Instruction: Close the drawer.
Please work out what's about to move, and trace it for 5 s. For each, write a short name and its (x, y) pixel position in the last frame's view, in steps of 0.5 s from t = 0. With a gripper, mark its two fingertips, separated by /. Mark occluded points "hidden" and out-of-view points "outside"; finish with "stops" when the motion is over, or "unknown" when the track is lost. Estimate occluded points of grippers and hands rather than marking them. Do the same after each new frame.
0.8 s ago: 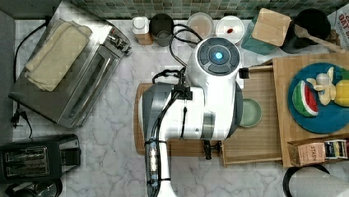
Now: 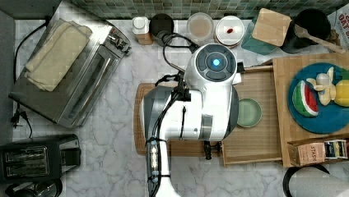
wooden drawer with black handle: (247, 115) (247, 115) (247, 115) (247, 115) (247, 115) (247, 115) (247, 115) (250, 115) (265, 114) (279, 113) (293, 112)
gripper: (196, 91)/(192, 89) (190, 97)/(185, 95) (178, 105)/(174, 105) (177, 105)/(173, 106) (182, 108)/(178, 108) (187, 112)/(183, 112) (190, 115)/(186, 115) (199, 118)/(195, 118) (213, 119)/(209, 120) (232, 118)/(228, 119) (250, 117)/(245, 118)

